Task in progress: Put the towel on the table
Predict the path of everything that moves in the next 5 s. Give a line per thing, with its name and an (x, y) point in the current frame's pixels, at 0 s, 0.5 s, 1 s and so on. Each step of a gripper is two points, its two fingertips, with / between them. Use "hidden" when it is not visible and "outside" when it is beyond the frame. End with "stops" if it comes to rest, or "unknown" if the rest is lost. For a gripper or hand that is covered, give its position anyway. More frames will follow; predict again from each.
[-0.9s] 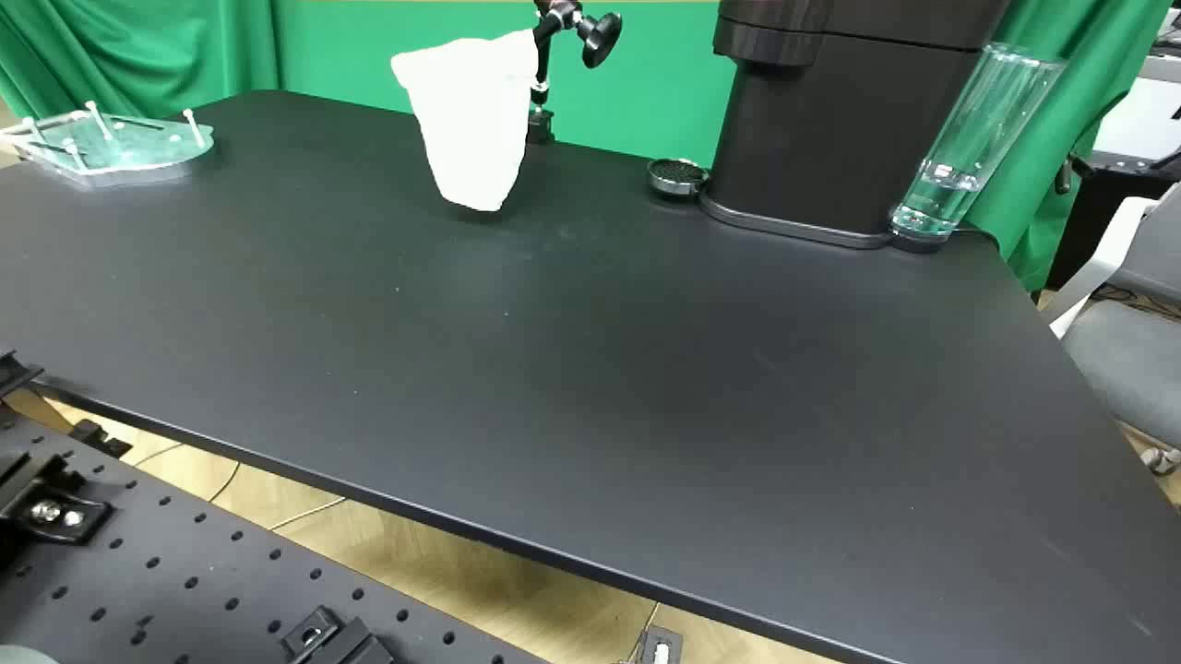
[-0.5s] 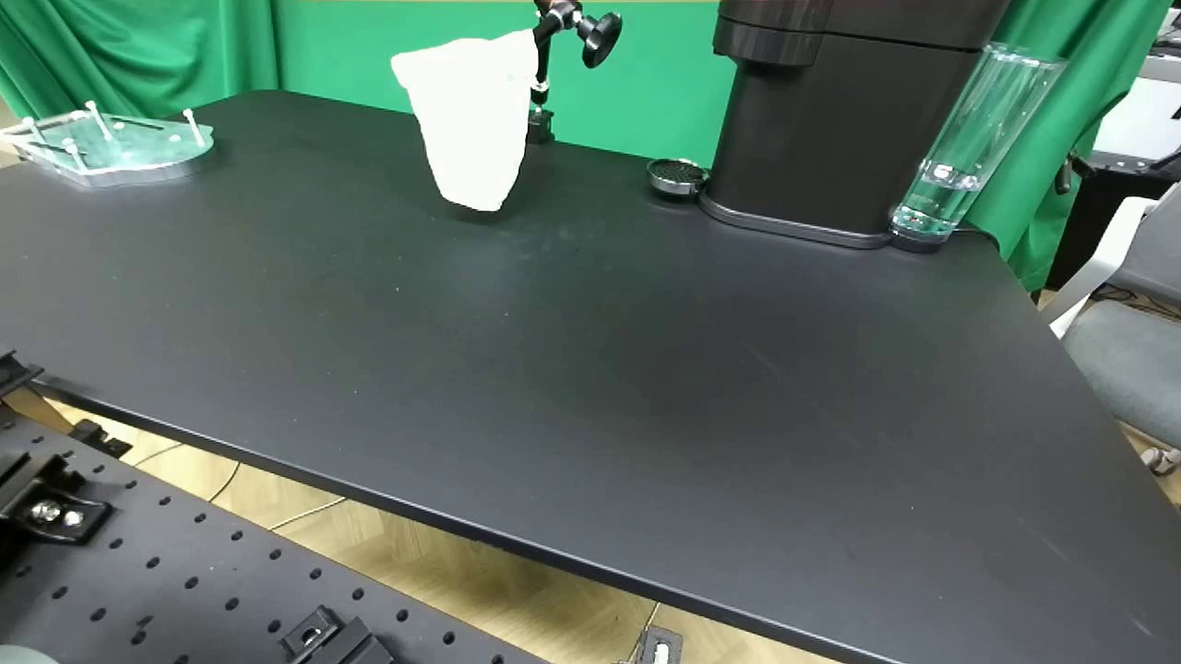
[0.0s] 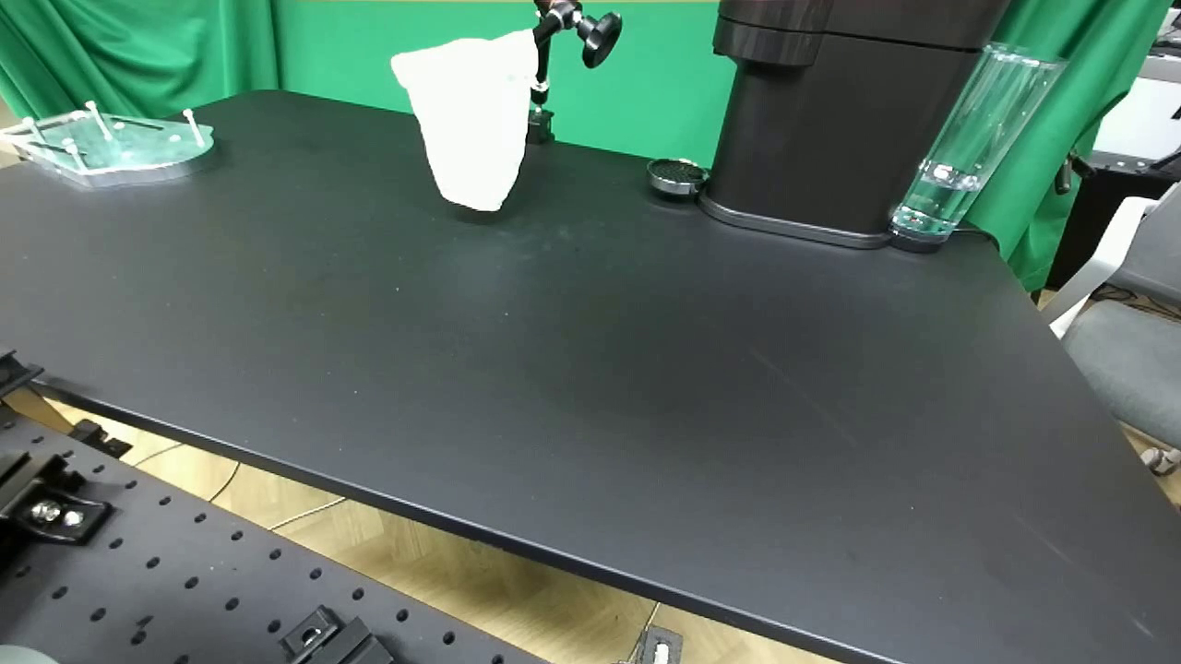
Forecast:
black two-finger gripper: outside outside outside (445, 28)/(572, 29) (428, 47)/(547, 42) (398, 84)/(500, 66) (401, 99)/(477, 79) (434, 93)/(475, 83) (450, 94)/(468, 89) (439, 103)/(452, 99) (407, 111)/(464, 105)

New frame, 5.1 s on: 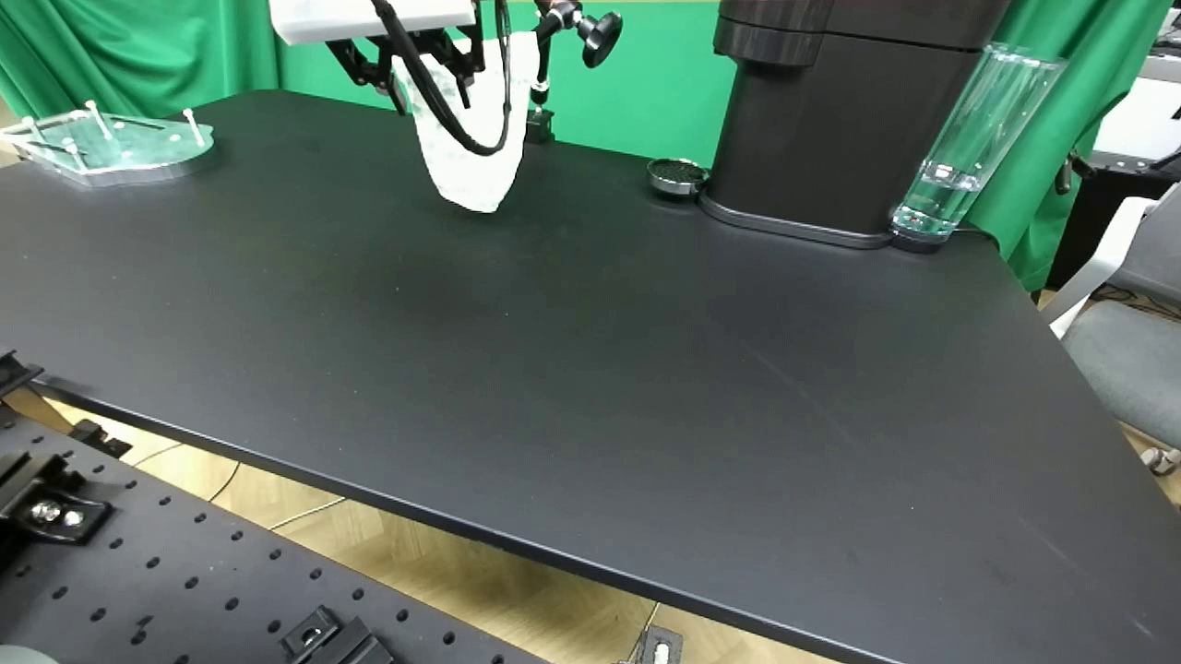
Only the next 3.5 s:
white towel: (471, 114) (472, 114) (475, 116) (478, 118) (482, 122) (506, 201) (533, 260) (533, 267)
black two-finger gripper: (402, 112)/(467, 105) (364, 100)/(455, 90) (398, 104)/(451, 97) (437, 109)/(449, 106) (445, 116)/(452, 114) (504, 189)/(511, 187) (533, 227)/(543, 227) (488, 245)/(554, 245)

